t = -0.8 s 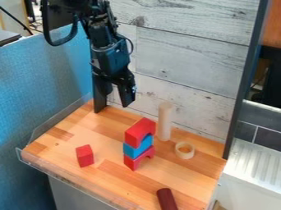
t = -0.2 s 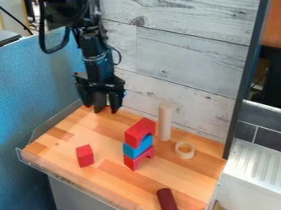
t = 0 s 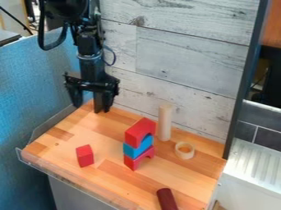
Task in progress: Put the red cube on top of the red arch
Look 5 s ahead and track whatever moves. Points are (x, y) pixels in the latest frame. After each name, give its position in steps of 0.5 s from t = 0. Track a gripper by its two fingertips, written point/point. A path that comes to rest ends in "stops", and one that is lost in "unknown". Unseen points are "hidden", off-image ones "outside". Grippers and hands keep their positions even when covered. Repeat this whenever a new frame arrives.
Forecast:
red cube: (85, 156) (85, 156) (85, 156) (85, 156) (85, 156) (85, 156) (84, 156) (83, 154) (87, 127) (94, 102) (113, 104)
black robot gripper: (78, 107)/(106, 112) (73, 117)/(103, 119) (71, 127)/(102, 126) (70, 137)/(100, 133) (69, 147)/(98, 140) (68, 155)/(97, 148) (66, 160)/(95, 155) (70, 161)/(92, 158) (76, 132)/(96, 131) (82, 105)/(102, 106) (100, 106)/(120, 109)

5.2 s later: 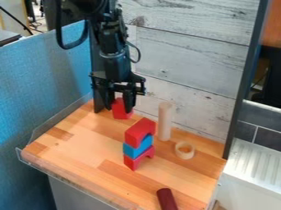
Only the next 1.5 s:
red cube: (122, 108) (130, 118) (132, 119) (134, 120)
black robot gripper: (109, 110)/(128, 113) (118, 118)/(136, 126) (120, 119)/(137, 126) (122, 119)/(139, 127)

